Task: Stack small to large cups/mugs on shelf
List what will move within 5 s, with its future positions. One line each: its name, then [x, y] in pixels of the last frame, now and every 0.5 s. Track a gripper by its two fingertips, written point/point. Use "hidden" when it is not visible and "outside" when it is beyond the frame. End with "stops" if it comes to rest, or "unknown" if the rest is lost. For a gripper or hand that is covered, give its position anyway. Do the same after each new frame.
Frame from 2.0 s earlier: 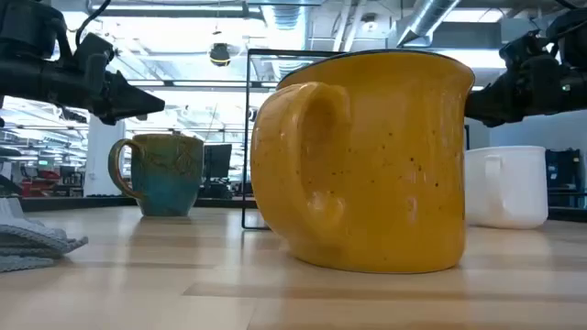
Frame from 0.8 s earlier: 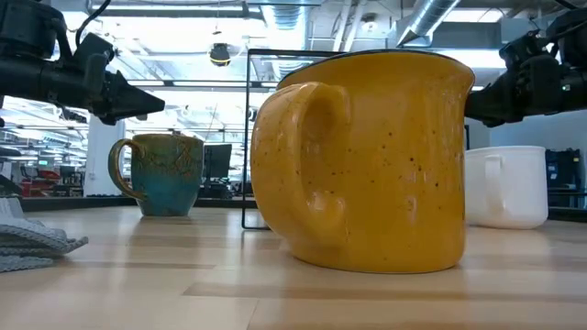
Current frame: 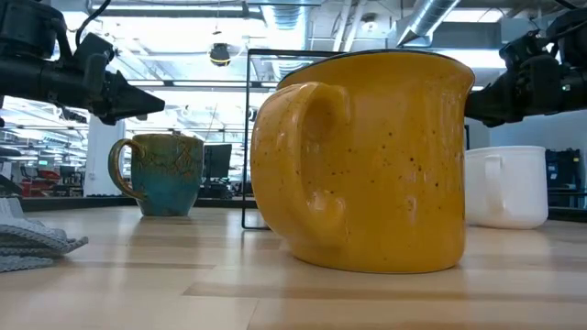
robot's left gripper: [164, 109]/[164, 107] [164, 109]/[164, 107] [164, 109]/[164, 107] [164, 109]/[164, 107] [164, 109]/[164, 107] [164, 109]/[164, 107] [164, 109]/[164, 107] [164, 107]/[165, 105] [164, 106]/[165, 102] [159, 107]/[160, 102] [177, 127]/[178, 123]
robot's right gripper: [447, 105]/[444, 108] [447, 106]/[444, 108] [447, 105]/[444, 108] [447, 106]/[444, 108] [447, 106]/[444, 108] [446, 81]/[443, 86] [461, 10]/[459, 17] [458, 19]/[459, 25] [458, 25]/[460, 31] stops

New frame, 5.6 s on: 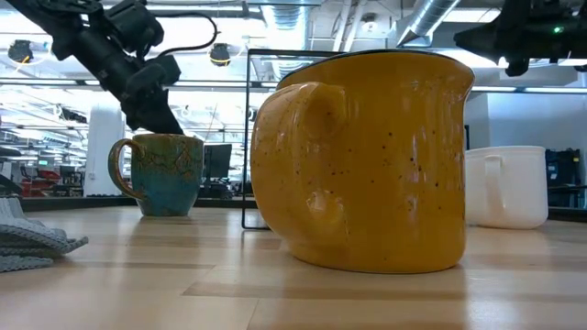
robot's left gripper: [182, 140]/[183, 137] [175, 137]/[176, 134] [150, 95]/[154, 88] [117, 87]/[126, 80] [110, 123]/[120, 119] [107, 136]/[125, 132] [137, 134]/[157, 125] [127, 134]/[147, 126] [116, 136]/[137, 132] [121, 144]/[141, 141] [121, 161]/[133, 161]
robot's right gripper: [455, 38]/[458, 44] [455, 38]/[458, 43] [455, 38]/[458, 43] [456, 43]/[460, 47] [454, 49]/[458, 53] [453, 55]/[457, 59] [452, 59]/[456, 62] stops

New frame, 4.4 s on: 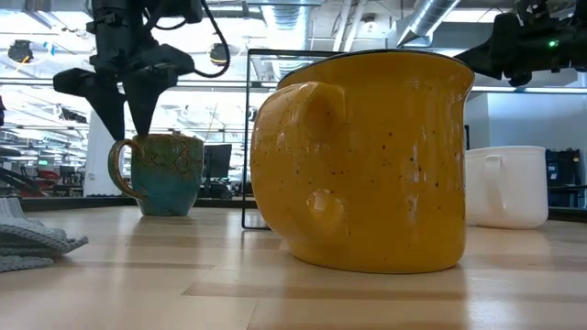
teal and brown glazed mug: [160, 174] [160, 174] [164, 174] [165, 174] [166, 174] [166, 174] [166, 174] [186, 167] [206, 159] hidden hidden
robot's left gripper: [121, 142]/[141, 138] [120, 161]/[133, 161] [128, 161]/[132, 161] [128, 161]/[132, 161] [129, 161]/[134, 161] [126, 161]/[134, 161] [125, 161]/[133, 160] [131, 161]/[136, 161] [156, 160]/[160, 159] [217, 113]/[219, 112] [243, 104]/[245, 103]
robot's right gripper: [452, 61]/[456, 64] [451, 63]/[455, 66] [451, 63]/[455, 67] [451, 64]/[455, 67] [451, 64]/[455, 67] [451, 64]/[455, 67] [451, 64]/[455, 67] [451, 64]/[455, 67] [451, 65]/[455, 68] [451, 68]/[454, 72] [450, 72]/[453, 76]

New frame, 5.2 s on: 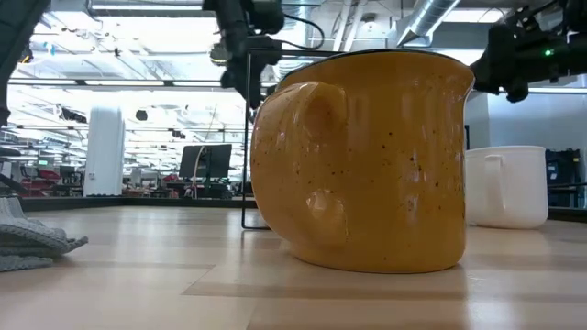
robot's left gripper: [258, 108]/[260, 106] [271, 133]/[272, 132] [279, 138]/[280, 137] [280, 140]/[280, 140] [282, 152]/[282, 151] [279, 158]/[279, 157] [276, 152]/[276, 151] stops

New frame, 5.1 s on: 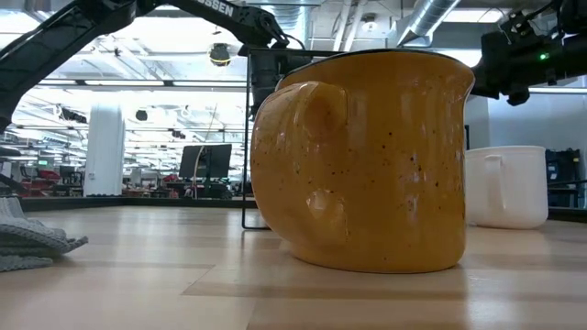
robot's left gripper: [273, 152]/[273, 151] [271, 152]/[272, 148] [275, 114]/[276, 109] [276, 67]/[279, 55] [280, 34]/[286, 18] outside outside outside outside [271, 1]/outside [282, 67]/[350, 24]
robot's right gripper: [446, 85]/[451, 89] [446, 85]/[451, 89] [446, 85]/[451, 89] [446, 85]/[450, 89] [446, 85]/[450, 89] [446, 85]/[450, 89] [446, 92]/[451, 96] [448, 102]/[452, 105] [448, 101]/[452, 104] [448, 101]/[452, 104] [447, 96]/[451, 99]

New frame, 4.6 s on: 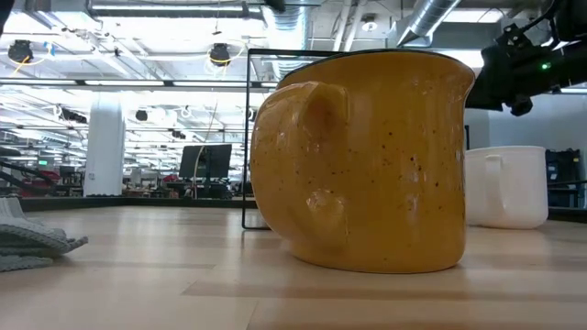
yellow speckled mug: [364, 161] [364, 161] [364, 161] [373, 161] [373, 161] [373, 161] [373, 161] [374, 161] [374, 161] [376, 161] [335, 97]
robot's left gripper: [280, 12]/outside [277, 77]/[340, 43] [276, 78]/[338, 44] [301, 129]/[382, 95] [292, 124]/[380, 83] [301, 131]/[383, 98] [291, 139]/[366, 115] [310, 132]/[343, 121] [308, 133]/[341, 123] [299, 134]/[328, 124] [268, 54]/[289, 40]

